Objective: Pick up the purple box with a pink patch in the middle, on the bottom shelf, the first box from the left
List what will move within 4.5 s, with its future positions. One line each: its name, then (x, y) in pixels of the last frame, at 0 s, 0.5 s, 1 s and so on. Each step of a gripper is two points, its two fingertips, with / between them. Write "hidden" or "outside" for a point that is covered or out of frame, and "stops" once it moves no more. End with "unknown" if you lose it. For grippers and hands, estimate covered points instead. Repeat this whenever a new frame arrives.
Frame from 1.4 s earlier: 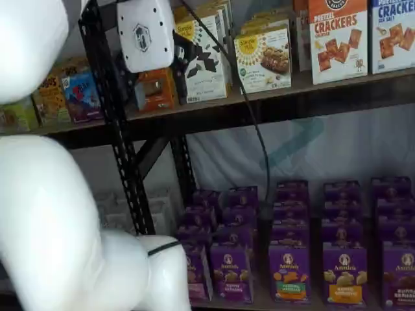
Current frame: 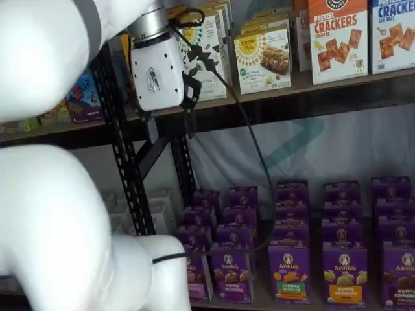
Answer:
gripper: (155, 138)/(190, 133) (159, 165)/(192, 163) (168, 195)/(199, 195) (174, 220)/(204, 220) (179, 239)/(208, 241) (184, 255)/(212, 258) (186, 265)/(212, 268) (185, 266)/(211, 269) (188, 260)/(212, 263) (185, 252)/(208, 254)

